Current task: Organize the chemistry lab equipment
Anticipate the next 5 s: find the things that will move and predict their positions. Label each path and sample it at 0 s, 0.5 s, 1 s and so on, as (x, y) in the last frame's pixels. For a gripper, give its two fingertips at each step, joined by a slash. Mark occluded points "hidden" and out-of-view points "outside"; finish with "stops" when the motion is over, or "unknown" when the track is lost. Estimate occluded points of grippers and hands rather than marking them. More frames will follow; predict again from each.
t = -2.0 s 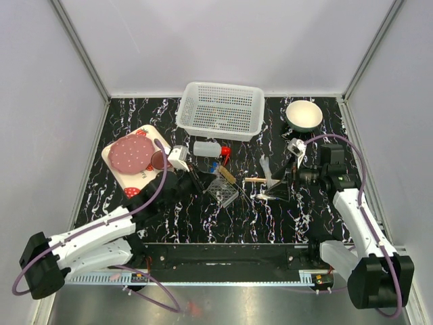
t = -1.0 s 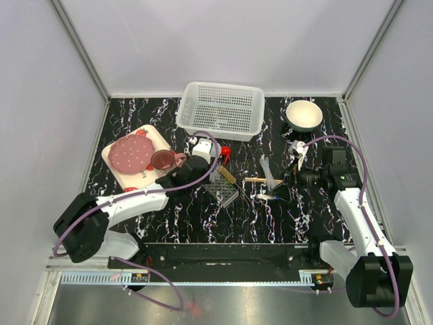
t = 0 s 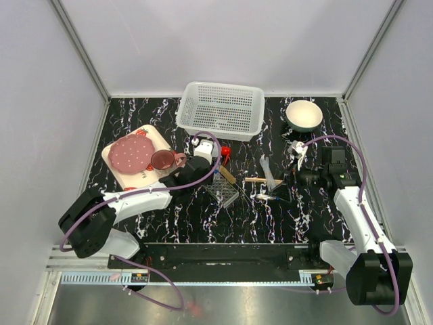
blue-capped test tube: (268, 198) (268, 198) (268, 198) (268, 198) (268, 198) (268, 198) (268, 198) (267, 194) (262, 178) (260, 169) (260, 169)
robot's left gripper: (207, 169)/(213, 171) (189, 160)/(211, 163) (166, 179)/(187, 178) (157, 192)/(176, 188) (159, 197)/(180, 192) (161, 201)/(182, 197) (161, 199)/(182, 195) (172, 198)/(191, 196) (214, 192)/(227, 191) (256, 174)/(264, 171) (268, 176)/(269, 175)
robot's right gripper: (268, 193)/(277, 179) (268, 195)/(277, 180) (270, 198)/(277, 183) (271, 200)/(277, 181) (258, 206)/(263, 188) (257, 203)/(266, 186) (262, 206)/(268, 191) (264, 200)/(264, 200) (260, 176)/(260, 176) (259, 169)/(259, 169) (260, 169)/(260, 169)

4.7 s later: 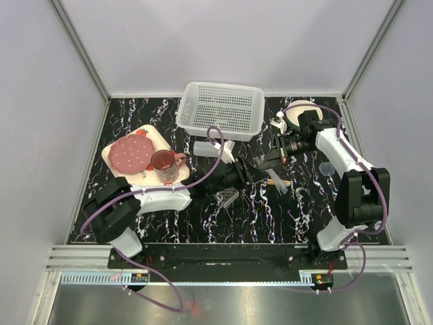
blue-capped test tube: (260, 168) (257, 174) (251, 191) (251, 204) (258, 207) (262, 211) (261, 214) (250, 202) (242, 191) stops
robot's left gripper: (261, 178)/(268, 175) (269, 176)/(270, 176) (252, 198)/(253, 198) (251, 215)/(252, 216) (261, 215)/(261, 215) (263, 218)/(263, 218) (250, 202)/(256, 205) (230, 184)/(238, 190) (236, 180)/(241, 181) (238, 182)/(241, 183) (238, 183)/(241, 184)
robot's right gripper: (259, 169)/(259, 169) (261, 169)/(261, 169) (272, 183)/(276, 164) (271, 203)/(259, 179) (270, 213)/(258, 196) (265, 207)/(264, 206) (266, 211)/(265, 210) (252, 205)/(252, 204) (246, 198)/(246, 197) stops

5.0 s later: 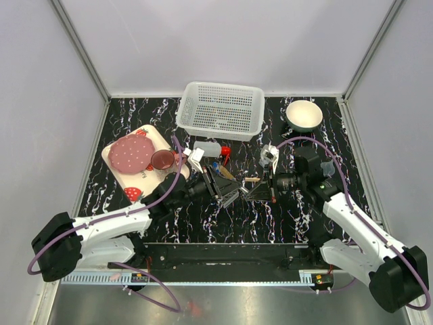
blue-capped test tube: (241, 189) (237, 188) (208, 178) (197, 173) (209, 172) (212, 173) (215, 173) (213, 175) hidden (207, 179) (207, 179)
robot's left gripper: (238, 183)/(241, 184) (239, 184)/(239, 184) (205, 180)/(206, 180) (200, 174)/(202, 175) (205, 171)/(207, 172) (206, 172)/(207, 173) (206, 174)/(207, 175) (206, 177)/(207, 178) (198, 174)/(210, 176) (181, 181)/(200, 182) (176, 194)/(192, 194)
robot's right gripper: (245, 197)/(245, 197) (246, 201)/(247, 195) (251, 192)/(259, 181) (262, 176)/(271, 167) (264, 177)/(273, 165) stops

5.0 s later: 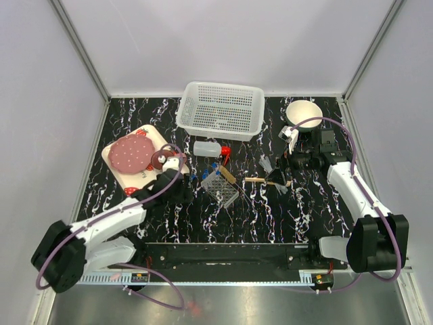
blue-capped test tube: (187, 183) hidden hidden hidden (190, 181) (190, 181) hidden (192, 179) (213, 170) (243, 166) (257, 165)
robot's left gripper: (176, 193)/(192, 193) (181, 193)/(194, 194) (181, 191)/(194, 192) (176, 193)/(191, 193) (177, 186)/(191, 187) (183, 185)/(190, 185) (186, 191)/(188, 191) (185, 191)/(187, 190) (204, 176)/(205, 176) (252, 173)/(253, 173) (256, 173)/(257, 173)
robot's right gripper: (265, 179)/(274, 167) (265, 179)/(274, 166) (265, 179)/(274, 166) (265, 179)/(274, 167) (265, 180)/(274, 167) (265, 180)/(274, 168) (265, 181)/(274, 168) (265, 181)/(274, 169) (260, 181)/(264, 170) (257, 168)/(260, 168) (257, 164)/(258, 165)

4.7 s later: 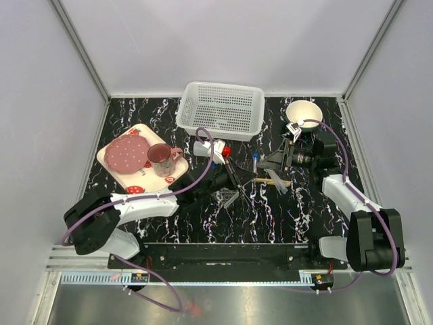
blue-capped test tube: (255, 165) (258, 166) (259, 166) (259, 169) (257, 178) (256, 185) (256, 186) (256, 186) (255, 187) (255, 189) (224, 184)
robot's left gripper: (255, 174)/(256, 174) (259, 174)/(260, 174) (260, 175)/(261, 175) (257, 175)/(262, 174) (235, 168)/(245, 166) (250, 175)/(259, 174) (252, 177)/(259, 177) (248, 177)/(257, 176) (250, 178)/(257, 178) (254, 178)/(256, 178) (220, 179)/(222, 179)
robot's right gripper: (257, 165)/(259, 166) (257, 164)/(258, 165) (256, 166)/(256, 167) (252, 171)/(252, 172) (250, 184)/(250, 183) (249, 190)/(249, 189) (249, 191)/(249, 189) (249, 191)/(249, 189) (249, 191)/(249, 190) (250, 191)/(250, 190) (251, 195)/(251, 184)

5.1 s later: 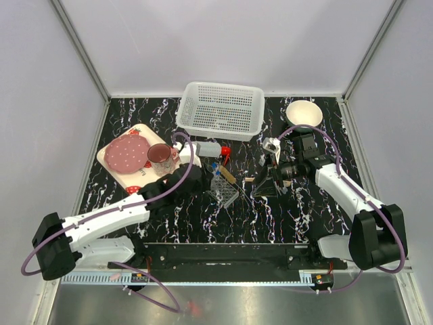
robot's left gripper: (210, 175)/(212, 175) (205, 173)/(207, 174) (208, 172)/(210, 173) (208, 174)/(211, 174) (205, 174)/(212, 175) (196, 169)/(211, 170) (189, 172)/(207, 174) (174, 172)/(196, 171) (176, 182)/(196, 182) (177, 186)/(197, 186) (187, 180)/(206, 180)
robot's right gripper: (251, 195)/(251, 184) (252, 196)/(252, 185) (252, 196)/(252, 184) (252, 196)/(252, 185) (252, 197)/(252, 186) (253, 197)/(253, 185) (259, 190)/(263, 179) (272, 178)/(284, 167) (281, 178)/(296, 170) (299, 167)/(316, 163) (323, 164)/(345, 162)

